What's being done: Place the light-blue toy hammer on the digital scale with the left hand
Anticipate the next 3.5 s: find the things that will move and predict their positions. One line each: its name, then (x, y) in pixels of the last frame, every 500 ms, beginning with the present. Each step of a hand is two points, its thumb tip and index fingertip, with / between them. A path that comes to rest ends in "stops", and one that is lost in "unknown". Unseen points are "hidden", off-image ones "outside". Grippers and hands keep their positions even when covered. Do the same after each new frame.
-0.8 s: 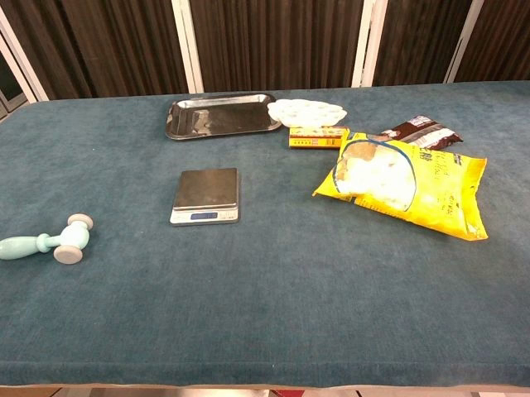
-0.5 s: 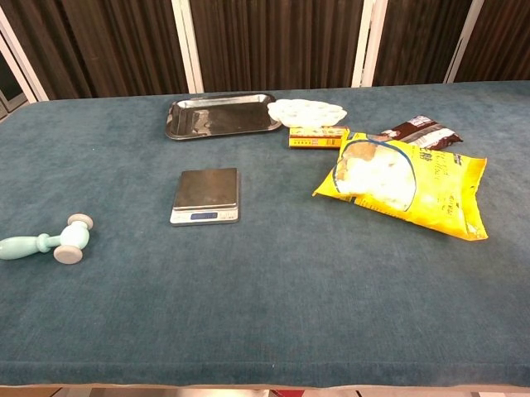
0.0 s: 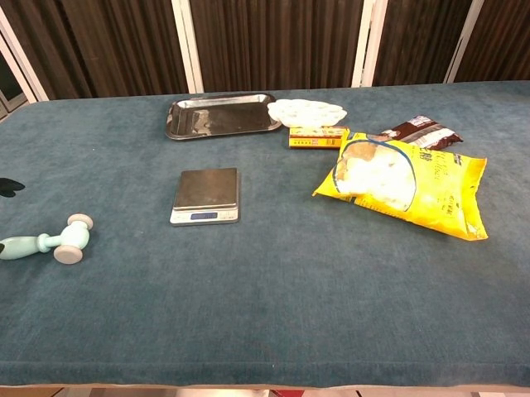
light-blue toy hammer: (51, 241) (51, 241) (58, 224) (84, 189) (178, 167) (196, 175) (194, 183) (193, 184)
left robot hand: (3, 246)/(24, 187) (14, 256)/(23, 222) (26, 242)/(24, 219) (58, 209)/(50, 189) (151, 185)/(144, 167) (171, 192)/(165, 173) (174, 186)/(177, 149) (136, 184)/(148, 123)

